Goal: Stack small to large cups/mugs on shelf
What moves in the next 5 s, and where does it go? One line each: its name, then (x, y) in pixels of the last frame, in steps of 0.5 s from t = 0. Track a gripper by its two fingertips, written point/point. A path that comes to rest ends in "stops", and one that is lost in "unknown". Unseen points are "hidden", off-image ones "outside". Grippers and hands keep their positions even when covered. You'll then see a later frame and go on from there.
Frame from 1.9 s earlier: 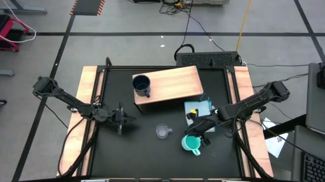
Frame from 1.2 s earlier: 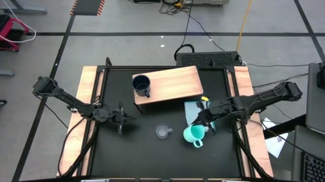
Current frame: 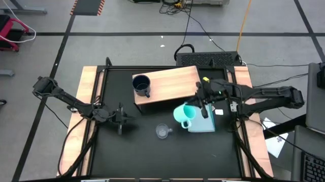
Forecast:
turquoise mug: (184, 115) (181, 100) (176, 90) (171, 86) (170, 83) (169, 85) (168, 85) (167, 86) stops
right gripper: (185, 103)/(186, 105) (180, 89)/(181, 91) (174, 80)/(175, 82) (169, 76)/(170, 78) (168, 73)/(169, 75) (167, 75)/(168, 77) (166, 76)/(167, 78) (165, 76)/(166, 78) (164, 77)/(166, 79) stops

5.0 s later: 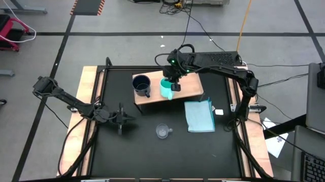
right gripper: (164, 79)/(166, 81) (163, 79)/(167, 82) (167, 71)/(168, 75) (183, 82)/(183, 84) (198, 88)/(197, 91) (200, 96)/(200, 99) (200, 103)/(200, 105) (199, 111)/(199, 113) (197, 113)/(197, 115) (196, 113)/(196, 115) (190, 118)/(191, 120)

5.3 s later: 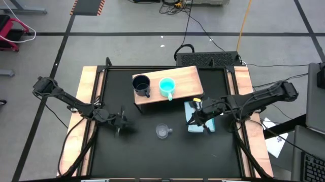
right gripper: (186, 124)/(187, 125) (184, 128)/(185, 129) (184, 129)/(185, 130) (180, 129)/(183, 131) (171, 129)/(174, 132) (164, 128)/(167, 132) (162, 129)/(166, 133) stops

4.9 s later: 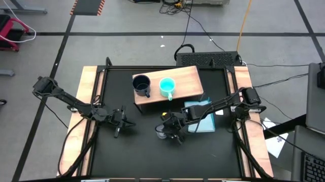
small clear cup: (163, 131) (163, 131) (163, 131) (161, 131) (163, 124) (174, 111) (182, 106) (189, 103) (194, 101) (194, 95) (194, 89)
right gripper: (161, 130)/(164, 134) (160, 130)/(164, 134) (160, 130)/(163, 133) (160, 129)/(162, 132) (163, 122)/(165, 124) (174, 108)/(176, 111) (184, 103)/(185, 109) (192, 101)/(190, 108) (197, 98)/(194, 106) (197, 93)/(194, 100) (196, 87)/(193, 94)

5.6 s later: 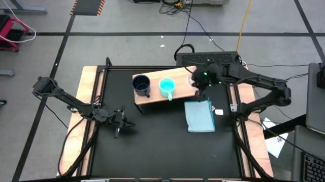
small clear cup: (194, 81) (188, 82) (186, 85) stops
left gripper: (135, 124)/(135, 125) (135, 124)/(135, 125) (135, 124)/(135, 125) (135, 124)/(135, 125) (135, 124)/(135, 125) (135, 124)/(135, 125) (135, 124)/(135, 125) (135, 124)/(135, 125) (135, 122)/(135, 123) (134, 115)/(134, 116) (130, 112)/(130, 113)
right gripper: (194, 79)/(192, 85) (188, 79)/(186, 86) (185, 81)/(184, 88) (185, 82)/(183, 89) (185, 82)/(183, 89) (184, 81)/(182, 90) (186, 78)/(184, 86) (198, 78)/(196, 83) (216, 85)/(214, 88) (223, 93)/(223, 95) (227, 96)/(227, 98)

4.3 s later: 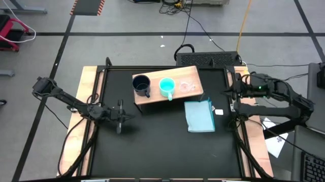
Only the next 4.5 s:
left gripper: (135, 116)/(135, 117) (132, 112)/(132, 113) (127, 111)/(127, 112) (127, 112)/(127, 113) (127, 114)/(127, 115) (128, 115)/(128, 116) stops
right gripper: (221, 92)/(221, 94) (227, 95)/(227, 97) (227, 98)/(227, 100) (226, 94)/(226, 96) (224, 91)/(224, 93) (205, 97)/(205, 99) (204, 98)/(204, 100) stops

